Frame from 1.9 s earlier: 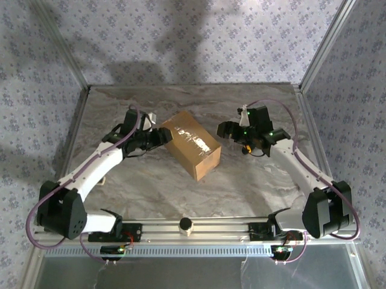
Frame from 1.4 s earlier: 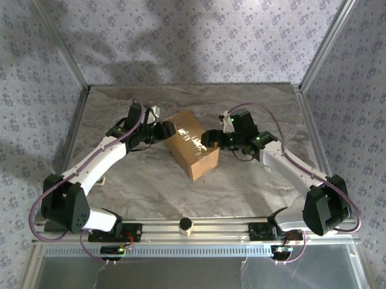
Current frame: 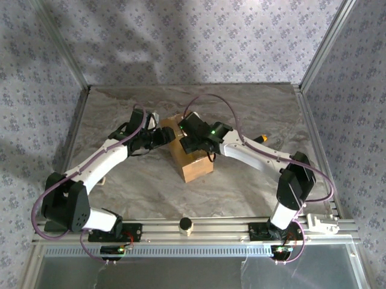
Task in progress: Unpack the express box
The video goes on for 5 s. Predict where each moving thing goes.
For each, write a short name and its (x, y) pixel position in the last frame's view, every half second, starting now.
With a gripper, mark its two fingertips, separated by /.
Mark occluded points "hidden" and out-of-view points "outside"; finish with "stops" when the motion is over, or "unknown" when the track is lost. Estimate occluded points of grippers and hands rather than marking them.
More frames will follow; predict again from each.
robot's left gripper: (162, 142)/(173, 137) (162, 142)/(173, 137) (162, 143)/(172, 138) (159, 144)/(169, 139) (159, 142)/(169, 138) (159, 140)/(169, 136) (159, 130)/(175, 127) (162, 132)/(178, 131) (169, 130)/(186, 133) (168, 132)/(184, 136) (166, 129)/(183, 132)
robot's right gripper: (188, 143)/(206, 135) (191, 141)/(206, 133) (192, 137)/(206, 129) (203, 130)/(218, 123) (208, 132)/(222, 129) (208, 131)/(213, 131) (206, 139)/(208, 139) (207, 144)/(208, 144) stops

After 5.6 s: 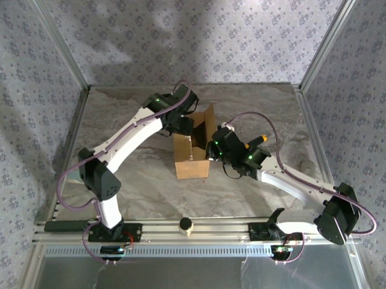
brown cardboard box: (194, 143) (193, 144) (193, 144) (194, 143) (195, 143) (196, 142) (196, 140) (192, 136) (184, 134) (175, 135) (172, 135)
orange plush lion: (194, 146) (193, 147) (193, 147) (194, 146) (195, 146) (196, 145) (196, 144) (193, 141) (184, 141) (175, 143) (175, 143)
robot's left gripper: (168, 126)/(186, 129) (176, 130)/(192, 134) (171, 131)/(188, 136) (170, 128)/(187, 132) (164, 123)/(181, 127) (154, 127)/(171, 129) (151, 138)/(167, 138) (151, 148)/(167, 146) (153, 155)/(168, 152) (149, 160)/(164, 156) (138, 152)/(155, 149)
robot's right gripper: (209, 147)/(210, 147) (209, 147)/(210, 147) (209, 147)/(210, 147) (211, 147)/(212, 147) (214, 148)/(215, 148) (215, 146)/(216, 146) (217, 142)/(218, 142) (214, 135)/(215, 135) (202, 129)/(202, 129) (194, 127)/(197, 126) (196, 118)/(206, 116)

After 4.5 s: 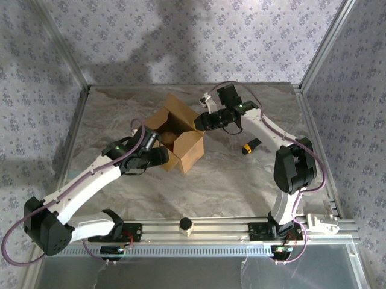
brown cardboard box: (175, 135) (172, 135) (172, 135) (172, 135) (170, 137) (167, 140) (166, 141) (165, 141) (161, 140) stops
orange plush lion: (175, 143) (175, 143) (175, 143) (175, 143) (173, 144) (171, 146) (170, 147) (169, 147) (167, 147) stops
robot's left gripper: (149, 160)/(164, 156) (138, 152)/(156, 149) (120, 128)/(138, 124) (134, 118)/(150, 114) (138, 129)/(153, 125) (141, 141)/(158, 137) (138, 134)/(156, 133) (141, 133)/(158, 136) (133, 129)/(150, 132) (129, 123)/(146, 127) (112, 120)/(130, 123)
robot's right gripper: (194, 127)/(197, 126) (196, 118)/(206, 116) (204, 128)/(218, 127) (195, 143)/(211, 143) (187, 135)/(203, 135) (186, 127)/(202, 127) (184, 137)/(202, 135) (182, 140)/(201, 138) stops

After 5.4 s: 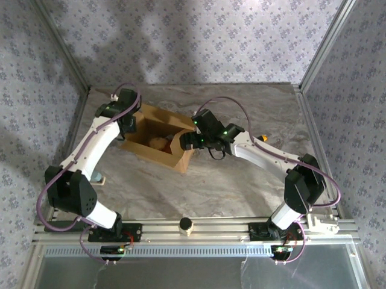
brown cardboard box: (159, 139) (165, 142) (169, 144) (172, 145) (173, 145) (174, 144) (176, 139) (177, 135) (179, 128) (183, 128) (183, 129)
orange plush lion: (165, 146) (170, 149) (176, 152) (179, 152) (181, 152) (182, 151) (183, 146) (184, 142) (185, 135) (188, 135) (189, 135)
robot's left gripper: (108, 126)/(127, 126) (114, 140)/(132, 137) (121, 146)/(138, 142) (122, 146)/(139, 142) (122, 146)/(140, 141) (122, 146)/(140, 141) (123, 145)/(140, 141) (127, 137)/(144, 132) (130, 130)/(147, 125) (133, 131)/(150, 127) (131, 127)/(148, 122)
robot's right gripper: (185, 142)/(202, 139) (183, 133)/(202, 128) (181, 146)/(203, 138) (187, 145)/(209, 137) (194, 139)/(218, 133) (212, 144)/(237, 140) (215, 153)/(238, 151) (211, 144)/(233, 144) (213, 131)/(234, 131) (210, 121)/(232, 121) (198, 114)/(219, 111)

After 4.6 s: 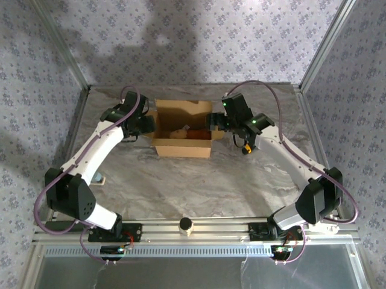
orange plush lion: (189, 135) (189, 135) (189, 135) (188, 135) (188, 135) (185, 133) (184, 126) (188, 115) (210, 119) (236, 142) (232, 164)
robot's left gripper: (133, 131)/(150, 126) (130, 127)/(148, 122) (129, 132)/(146, 127) (126, 135)/(144, 130) (125, 136)/(142, 131) (127, 136)/(144, 131) (128, 136)/(145, 130) (128, 135)/(145, 129) (125, 134)/(142, 127) (121, 133)/(138, 127) (116, 138)/(134, 132)
robot's right gripper: (211, 121)/(233, 120) (191, 114)/(211, 111) (180, 130)/(195, 127) (175, 136)/(193, 134) (182, 133)/(182, 133) (181, 129)/(182, 129) (181, 119)/(181, 119) (185, 105)/(185, 105) (214, 110)/(214, 110) (240, 135)/(240, 135) (231, 156)/(231, 156)

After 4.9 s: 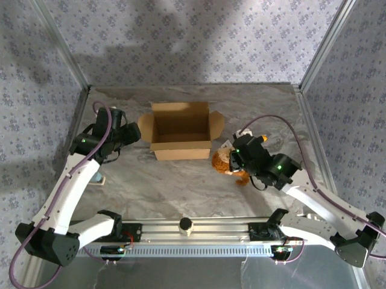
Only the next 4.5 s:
orange plush lion: (234, 163) (222, 170) (218, 173) stops
robot's left gripper: (116, 138)/(134, 131) (115, 140)/(133, 134) (115, 141)/(133, 135) (113, 143)/(131, 136) (99, 141)/(118, 133) (88, 143)/(109, 133) (91, 147)/(112, 138) (101, 141)/(122, 136) (109, 143)/(129, 140) (109, 142)/(129, 140)
robot's right gripper: (233, 154)/(234, 154) (218, 160)/(218, 160) (209, 167)/(210, 166) (204, 166)/(222, 163) (220, 154)/(243, 153) (249, 136)/(272, 138) (257, 131)/(279, 134) (257, 132)/(279, 133) (259, 140)/(280, 142) (258, 137)/(279, 138)

